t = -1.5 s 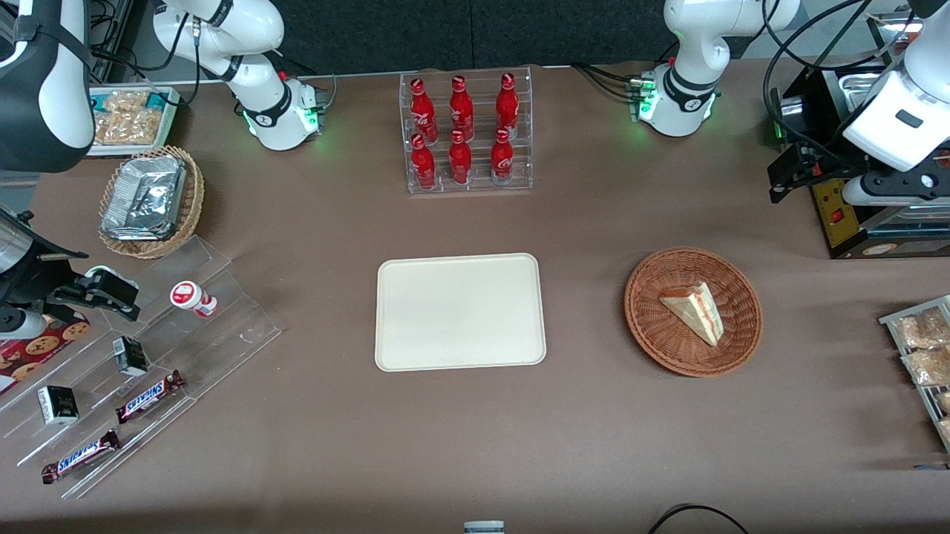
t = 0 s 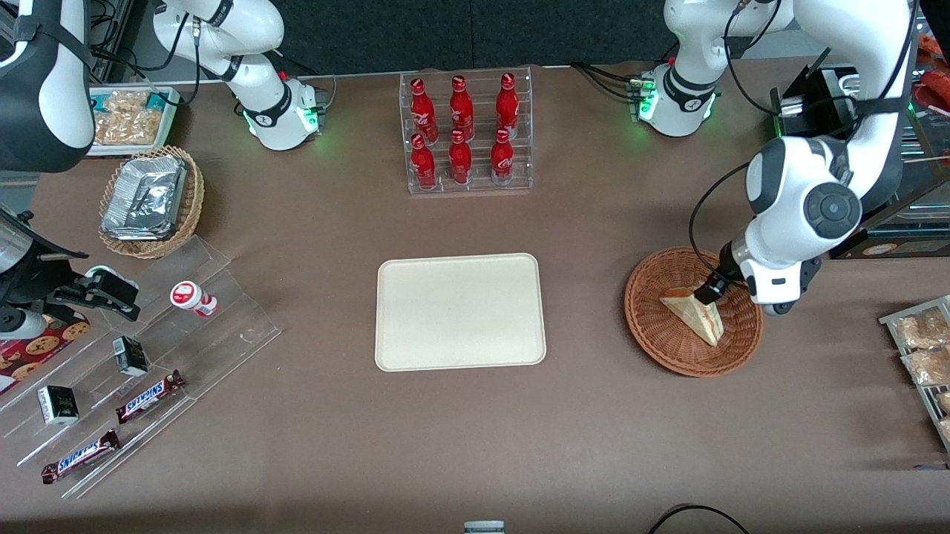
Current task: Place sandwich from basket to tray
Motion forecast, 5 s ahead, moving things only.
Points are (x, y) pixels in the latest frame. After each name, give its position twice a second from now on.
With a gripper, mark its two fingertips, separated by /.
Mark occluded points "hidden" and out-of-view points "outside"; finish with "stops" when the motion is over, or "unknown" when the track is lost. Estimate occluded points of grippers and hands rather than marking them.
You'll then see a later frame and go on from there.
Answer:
triangular sandwich: (696, 311) (696, 311) (696, 312) (689, 312) (591, 301) (499, 303) (468, 314) stops
gripper: (700, 294)/(724, 261) (689, 311)/(709, 280) (685, 313)/(696, 295) (682, 302)/(690, 294) (584, 283)/(593, 279) (496, 284)/(504, 283) (462, 302)/(470, 301) (459, 308)/(466, 307) (447, 311)/(475, 306) (464, 318)/(506, 307) (554, 309)/(599, 299)

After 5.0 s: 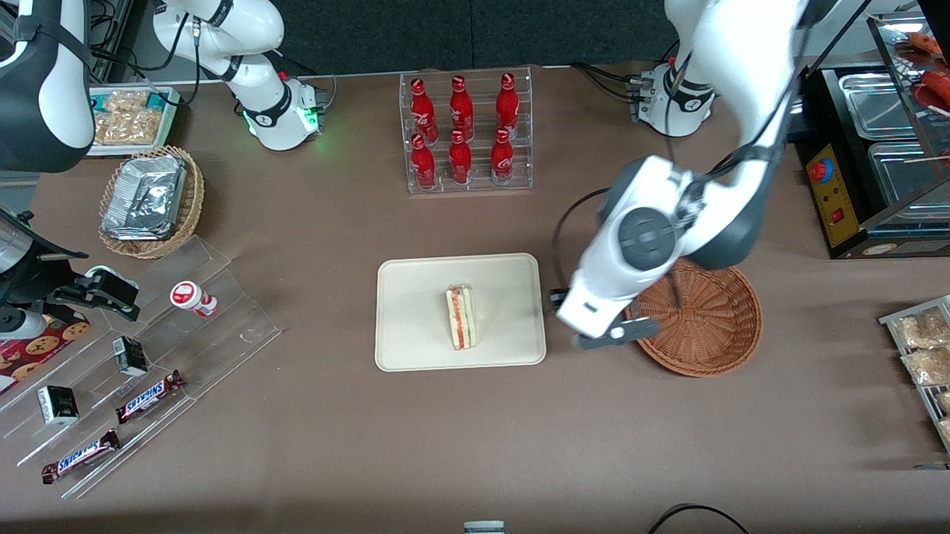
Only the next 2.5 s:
gripper: (557, 308)/(603, 299) (682, 251)/(731, 249) (735, 197)/(791, 196) (756, 183)/(818, 183) (767, 179)/(831, 179) (793, 180)/(859, 182)

